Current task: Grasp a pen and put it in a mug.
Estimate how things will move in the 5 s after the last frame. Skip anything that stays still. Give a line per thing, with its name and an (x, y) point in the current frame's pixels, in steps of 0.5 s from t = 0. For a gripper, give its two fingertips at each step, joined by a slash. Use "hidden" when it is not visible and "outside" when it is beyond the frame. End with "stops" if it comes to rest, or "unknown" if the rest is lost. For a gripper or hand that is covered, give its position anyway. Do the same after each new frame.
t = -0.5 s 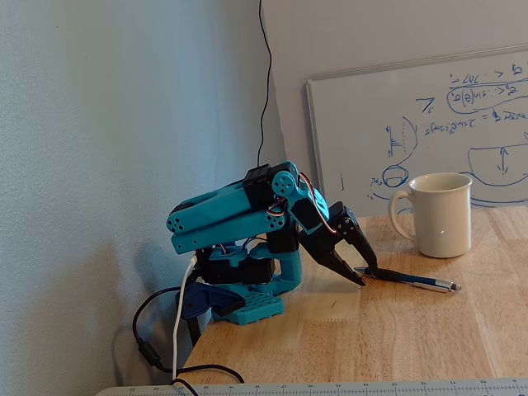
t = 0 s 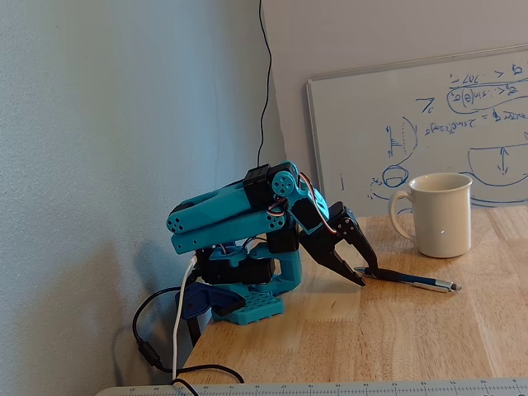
blue and black pen: (408, 279) (408, 279) (408, 279) (408, 279) (408, 279) (408, 279) (422, 250) (446, 200) (470, 151) (469, 135) (453, 142)
gripper: (368, 284)/(377, 278) (369, 280)/(377, 273) (366, 268)/(383, 251) (380, 261)/(388, 246) (391, 286)/(399, 272) (387, 292)/(396, 277) (387, 291)/(390, 287) (434, 261)/(436, 256) (488, 173)/(486, 167) (468, 130)/(464, 125) (449, 126)/(444, 125)

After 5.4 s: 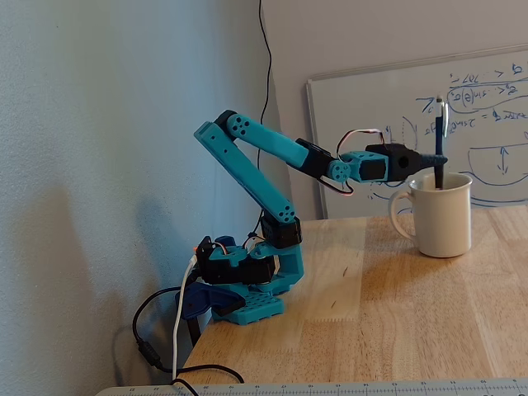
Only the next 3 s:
blue and black pen: (440, 148) (443, 180) (446, 200) stops
gripper: (445, 158)/(441, 158) (441, 169)/(435, 169) (450, 141)/(443, 136) (434, 178)/(434, 173) (393, 236)/(396, 232) (379, 274)/(379, 274) (371, 279)/(371, 279)

